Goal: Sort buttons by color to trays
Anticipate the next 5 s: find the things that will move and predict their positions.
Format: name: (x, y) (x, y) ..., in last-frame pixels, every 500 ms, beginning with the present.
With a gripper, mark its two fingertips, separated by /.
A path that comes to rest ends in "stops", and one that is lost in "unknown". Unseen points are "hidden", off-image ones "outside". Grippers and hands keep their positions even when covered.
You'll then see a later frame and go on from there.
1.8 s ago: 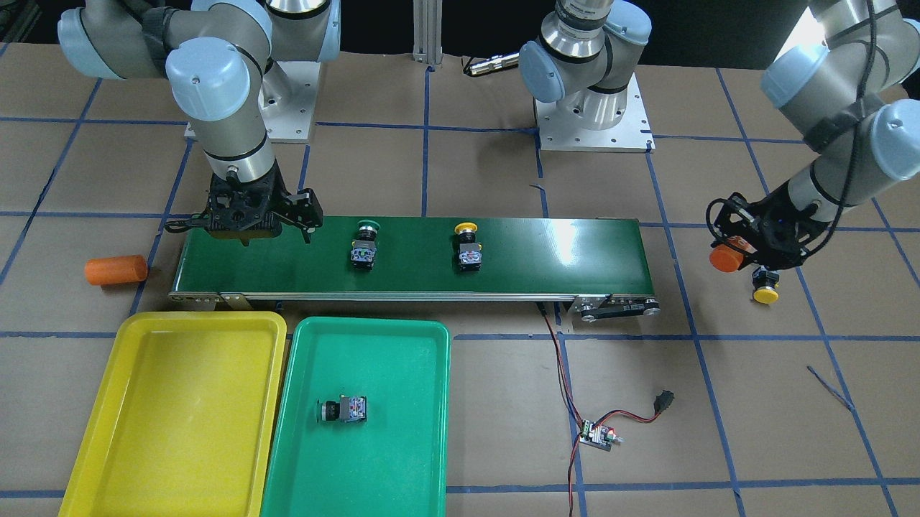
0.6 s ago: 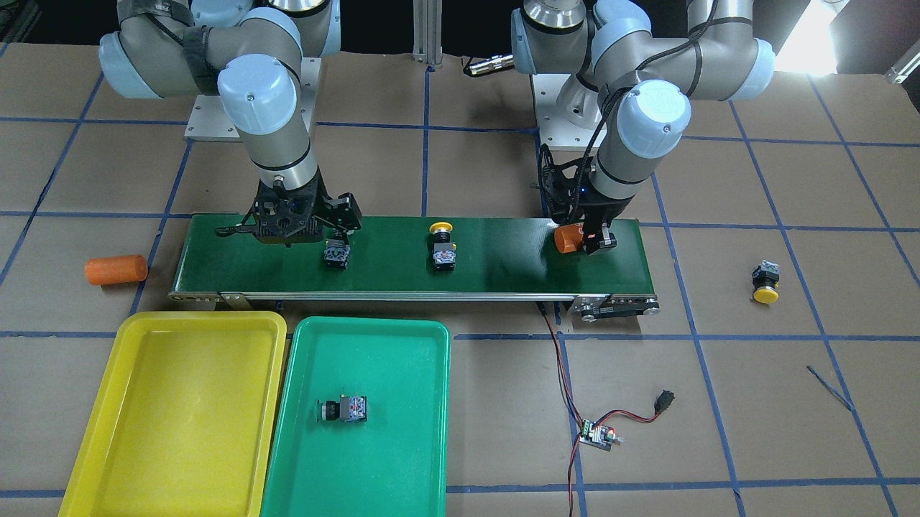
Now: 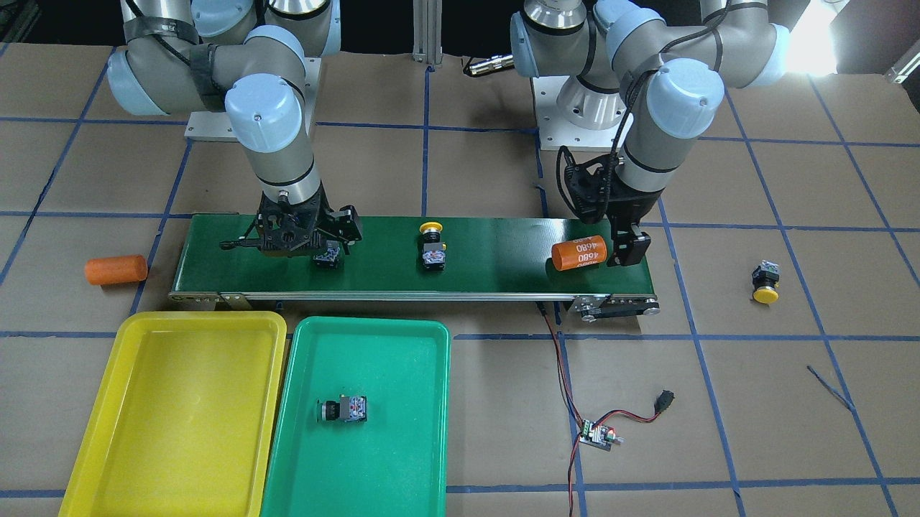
green-capped push button: (326, 246) hidden hidden hidden (307, 390) (313, 383) (319, 376) stops
yellow-capped push button: (433, 246) (424, 246) (415, 246) (406, 246) (398, 246) (389, 246) (380, 246) (371, 246) (361, 246) (352, 246) (344, 246)
yellow-capped push button: (765, 283) (765, 283) (765, 283) (765, 283) (763, 282) (735, 272) (706, 261) (670, 251) (610, 242) (578, 239) (569, 241)
orange cylinder with white lettering: (579, 254) (569, 251) (559, 248) (551, 248) (543, 250) (535, 250) (527, 250) (518, 250) (508, 250) (499, 250) (490, 250)
robot's left gripper: (612, 263)/(594, 219) (713, 269)/(678, 229) (779, 290)/(743, 250) (800, 295)/(760, 265) (784, 294)/(747, 270) (775, 287)/(756, 276) (746, 280)/(727, 265) (666, 254)/(653, 235) (598, 245)/(592, 224) (592, 258)/(584, 230) (613, 269)/(595, 225)
robot's right gripper: (347, 250)/(295, 253) (329, 259)/(302, 262) (318, 288)/(292, 291) (323, 372)/(295, 377) (327, 388)/(290, 394) (331, 362)/(266, 372) (314, 287)/(252, 299) (304, 269)/(247, 278) (309, 267)/(252, 276) (349, 257)/(294, 265) (361, 250)/(309, 257)

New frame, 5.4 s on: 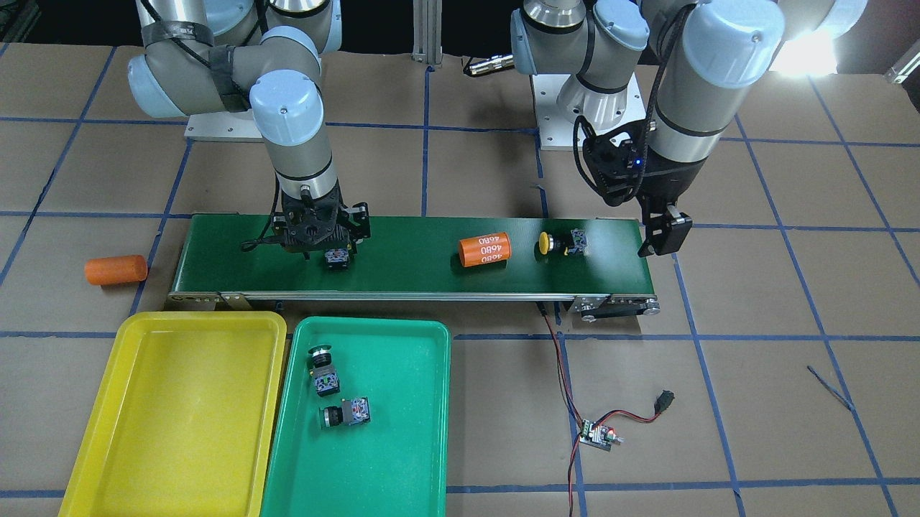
yellow-capped push button: (338, 246) hidden hidden (193, 415) stops
yellow-capped push button: (562, 243) (554, 243) (547, 243) (538, 243) (529, 243) (521, 243) (511, 243) (502, 243) (493, 243) (485, 243) (475, 243)
orange cylinder with white lettering: (484, 250) (476, 250) (467, 250) (459, 250) (450, 250) (441, 250) (431, 250) (422, 250) (413, 249) (404, 248) (394, 248)
robot's left gripper: (642, 252)/(617, 203) (648, 211)/(601, 163) (643, 186)/(579, 162) (655, 178)/(588, 170) (670, 174)/(602, 169) (676, 168)/(607, 164) stops
robot's right gripper: (356, 249)/(309, 255) (336, 264)/(312, 267) (269, 339)/(242, 343) (199, 409)/(171, 416) (211, 400)/(148, 417) (228, 345)/(163, 362) (255, 266)/(195, 281) (280, 233)/(226, 244) (297, 231)/(244, 245) (313, 221)/(269, 251) (315, 213)/(289, 255)

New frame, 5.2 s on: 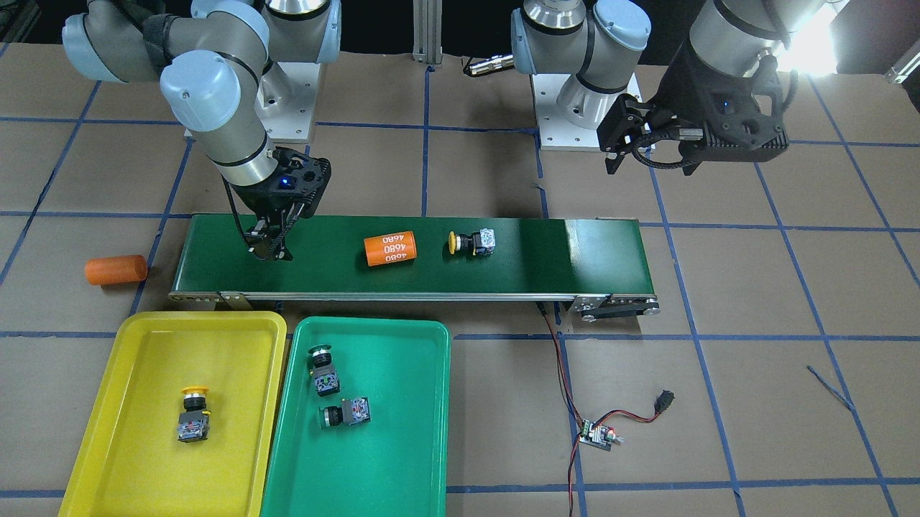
yellow-capped push button: (471, 243) (463, 243) (454, 243) (445, 243) (436, 243) (426, 243) (417, 243) (408, 243) (399, 243) (390, 242) (382, 242)
orange cylinder with white lettering: (390, 248) (379, 248) (370, 248) (360, 248) (351, 248) (342, 248) (332, 248) (324, 248) (315, 247) (307, 247) (298, 247)
robot's left gripper: (681, 170)/(611, 169) (679, 172)/(610, 170) (680, 170)/(611, 169) (676, 173)/(607, 171) (675, 173)/(606, 172) (667, 173)/(600, 170) (661, 177)/(595, 174) (667, 183)/(599, 180) (691, 171)/(621, 171) (673, 155)/(605, 154) (673, 173)/(608, 173)
robot's right gripper: (308, 214)/(288, 257) (285, 216)/(271, 260) (296, 216)/(284, 260) stops

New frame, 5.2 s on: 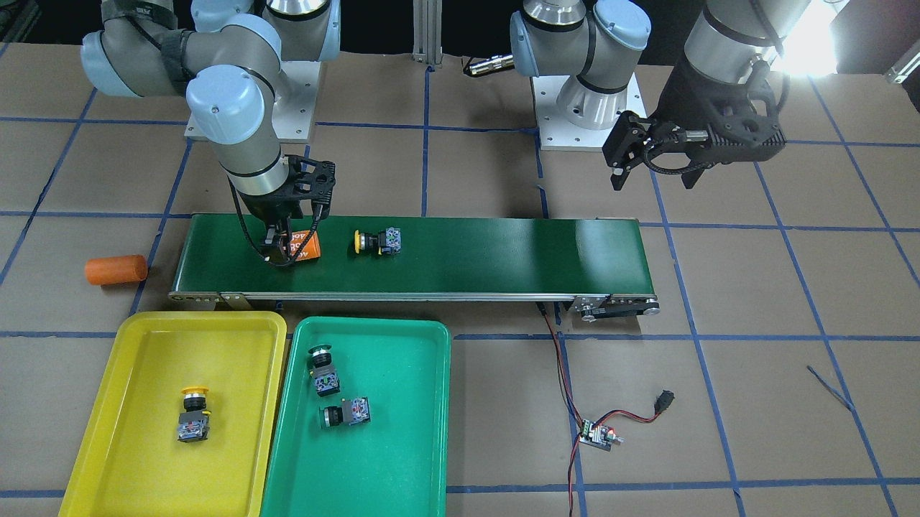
yellow-capped push button: (378, 241) (370, 241) (361, 241) (352, 241) (344, 241) (335, 241) (327, 241) (319, 241) (311, 241) (303, 241) (289, 267)
orange cylinder with white lettering: (295, 247) (284, 247) (274, 247) (263, 247) (254, 247) (245, 247) (236, 247) (228, 246) (220, 246) (212, 246) hidden
robot's left gripper: (681, 184)/(616, 185) (678, 194)/(614, 194) (717, 214)/(644, 215) (689, 228)/(618, 227) (701, 221)/(627, 220) (704, 222)/(629, 220) (700, 216)/(627, 214) (698, 213)/(625, 211) (699, 215)/(626, 213) (693, 221)/(622, 220) (689, 216)/(619, 216)
robot's right gripper: (299, 220)/(292, 264) (299, 220)/(291, 264) (300, 223)/(293, 267) (300, 224)/(293, 268) (301, 224)/(293, 268) (301, 224)/(294, 268) (301, 224)/(294, 268) (301, 224)/(294, 268) (301, 224)/(293, 268) (301, 227)/(294, 267) (298, 244)/(295, 260)

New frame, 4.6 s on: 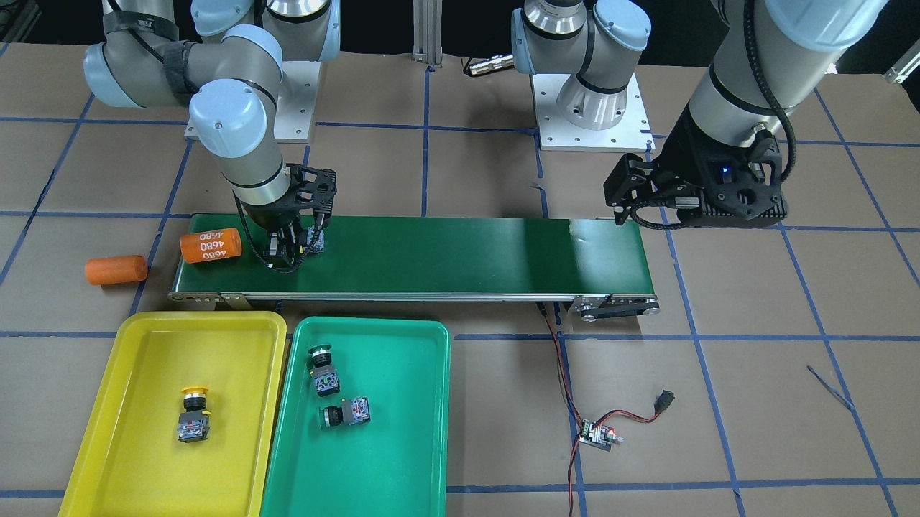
yellow-capped push button: (300, 241) (284, 278) (268, 315) (236, 351) (203, 373) stops
orange cylinder with white lettering: (210, 246) hidden hidden hidden (166, 260) (130, 299) stops
robot's right gripper: (300, 231)/(294, 265) (296, 247)/(293, 262) (280, 286)/(276, 304) (237, 346)/(234, 367) (228, 332)/(220, 379) (216, 248)/(205, 302) (237, 139)/(211, 194) (261, 146)/(202, 189) (260, 174)/(184, 184) (252, 185)/(175, 185) (239, 186)/(162, 181)

